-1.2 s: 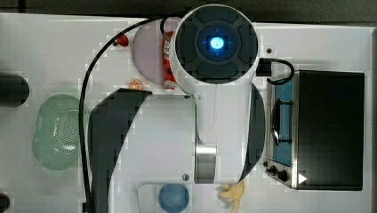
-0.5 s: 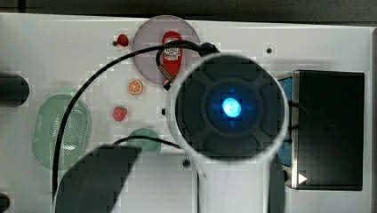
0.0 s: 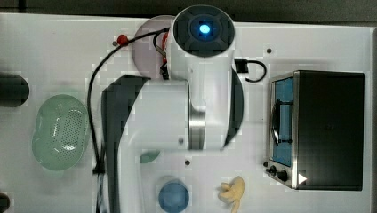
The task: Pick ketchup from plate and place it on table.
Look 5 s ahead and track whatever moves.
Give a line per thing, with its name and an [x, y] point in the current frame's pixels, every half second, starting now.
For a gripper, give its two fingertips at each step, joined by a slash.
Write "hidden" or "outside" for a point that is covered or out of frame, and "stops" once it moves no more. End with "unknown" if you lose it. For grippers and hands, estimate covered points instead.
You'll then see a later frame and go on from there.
red ketchup bottle: [171, 58] hidden hidden hidden hidden hidden hidden hidden hidden hidden [220, 80]
gripper: [203, 104]/[175, 82] [196, 93]/[168, 81] [192, 80]/[165, 74] [191, 72]/[166, 69] [185, 65]/[161, 63] [181, 63]/[161, 61] [179, 61]/[163, 60] [184, 66]/[167, 64] [196, 49]/[174, 43] [230, 67]/[206, 57] [223, 109]/[205, 99]

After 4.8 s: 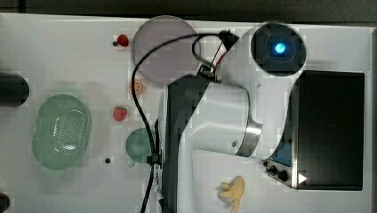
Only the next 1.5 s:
red ketchup bottle: [228, 68] [208, 97] [199, 112] hidden
gripper: [230, 96]/[210, 85] [215, 122]/[197, 112] [209, 131]/[193, 123] [213, 136]/[191, 123]

